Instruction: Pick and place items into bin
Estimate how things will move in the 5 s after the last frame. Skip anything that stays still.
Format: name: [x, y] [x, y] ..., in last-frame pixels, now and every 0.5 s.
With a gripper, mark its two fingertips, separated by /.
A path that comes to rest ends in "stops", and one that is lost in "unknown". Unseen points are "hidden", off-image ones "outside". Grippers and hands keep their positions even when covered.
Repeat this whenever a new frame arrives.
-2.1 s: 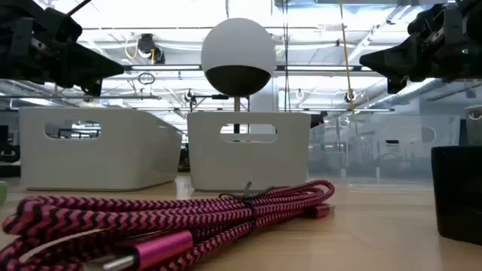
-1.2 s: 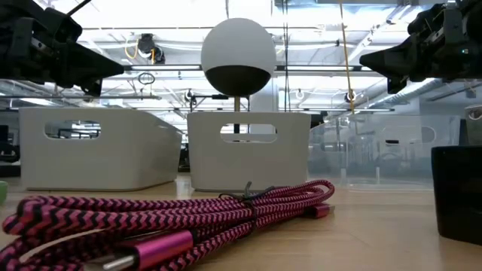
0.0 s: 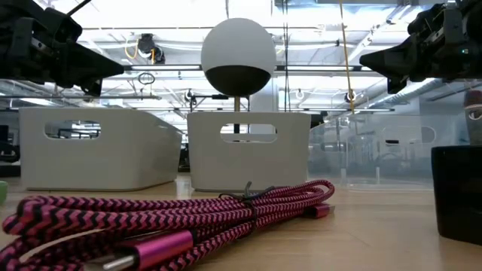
robot's left gripper: [122, 68]/[121, 67] [122, 68]/[121, 67] [122, 68]/[121, 67] [122, 68]/[121, 67] [122, 66]/[121, 65] [123, 51]/[122, 49] [131, 65]/[131, 65] [129, 63]/[130, 62] stops
robot's right gripper: [362, 63]/[362, 63] [362, 63]/[362, 63] [362, 63]/[362, 63] [362, 63]/[362, 63] [362, 63]/[362, 63] [362, 63]/[362, 63] [362, 56]/[362, 56] [363, 54]/[363, 54] [368, 13]/[361, 21] outside outside

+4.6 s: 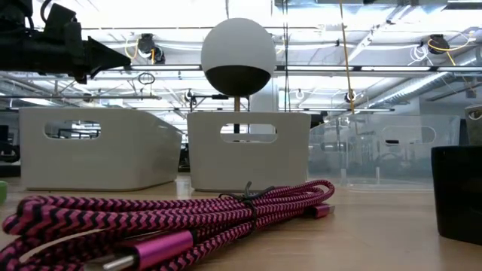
black wall charger: [467, 192] [467, 192] [467, 192] [467, 192] [467, 192] [467, 192] [469, 192] [471, 192] [444, 111] hidden [362, 62]
robot's left gripper: [130, 60]/[130, 60] [130, 59]/[130, 59] [129, 52]/[129, 51] [128, 48]/[128, 47] stops
robot's right gripper: outside outside outside/[350, 17] outside/[388, 83] outside/[375, 108] outside/[391, 143] outside/[396, 159] outside/[431, 168] outside/[403, 130] outside [366, 17]/[354, 28]

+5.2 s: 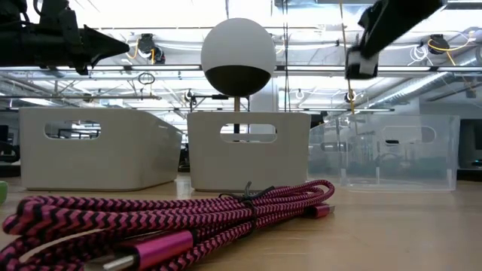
black wall charger: [362, 62] [369, 124] [375, 155] [377, 167] stops
robot's left gripper: [128, 47]/[128, 46] [128, 48]/[128, 47] [128, 48]/[128, 47] [128, 48]/[128, 47] [128, 48]/[128, 47] [128, 49]/[129, 48] [128, 49]/[129, 49] [128, 50]/[129, 49] [129, 52]/[129, 51] [129, 53]/[129, 52] [129, 57]/[130, 56]
robot's right gripper: [362, 47]/[354, 54] [369, 118]/[364, 116] [371, 147]/[366, 145] [371, 153]/[366, 152] [363, 138]/[357, 137] [346, 54]/[335, 69] outside outside [265, 8]/[265, 8] [271, 98]/[268, 99] [260, 85]/[222, 95]

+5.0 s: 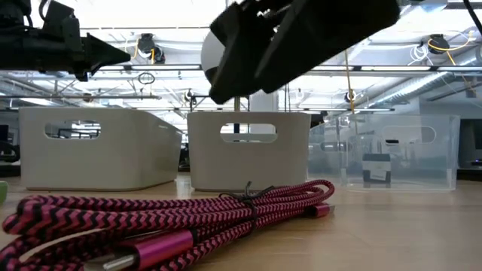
pink braided cable: [169, 224] [221, 222] [247, 216] [233, 176] [265, 62] hidden [230, 56] [237, 81] [250, 100] [255, 111] [250, 136]
robot's right gripper: [260, 85]/[222, 95] [303, 152]/[246, 154] [316, 220]/[256, 207] [290, 205]/[284, 204] [232, 11]/[230, 13] outside outside/[209, 1] [226, 84]/[227, 84] [250, 100]/[249, 100] [259, 101]/[258, 100] [252, 127]/[251, 126]

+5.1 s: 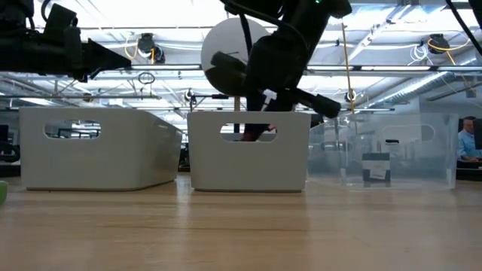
black wall charger: [376, 167] [368, 169] stops
pink braided cable: [249, 141] [230, 139] hidden hidden hidden hidden hidden hidden hidden hidden hidden
white plastic bin: [249, 152] [235, 151] stops
clear plastic bin: [383, 151] [373, 152] stops
robot's left gripper: [130, 62]/[130, 62] [130, 62]/[130, 62] [130, 62]/[130, 62] [130, 63]/[130, 62] [130, 61]/[130, 60] [130, 65]/[130, 64] [126, 71]/[125, 70] [115, 15]/[113, 13] [72, 9]/[71, 5] outside outside
robot's right gripper: [253, 132]/[251, 131] [237, 126]/[233, 124] [245, 124]/[234, 114] outside [296, 16]/[296, 16] [334, 27]/[334, 27] [350, 47]/[350, 47] [350, 49]/[350, 49] [350, 52]/[350, 52] [350, 51]/[350, 51] [356, 47]/[356, 47]

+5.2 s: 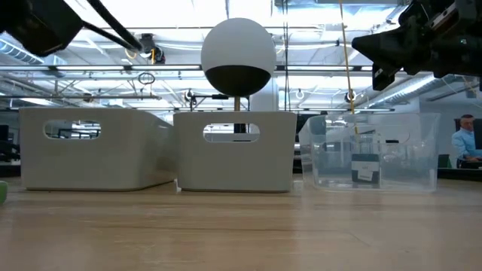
flat green box: [1, 193] [1, 193] [1, 193] [1, 193] [4, 193] [15, 196] [26, 199] [54, 134] [82, 70] [105, 24] [111, 55]
robot's left gripper: outside outside outside outside outside outside outside outside [52, 94]/[52, 93] [119, 25]/[119, 24] [108, 56]/[109, 55]

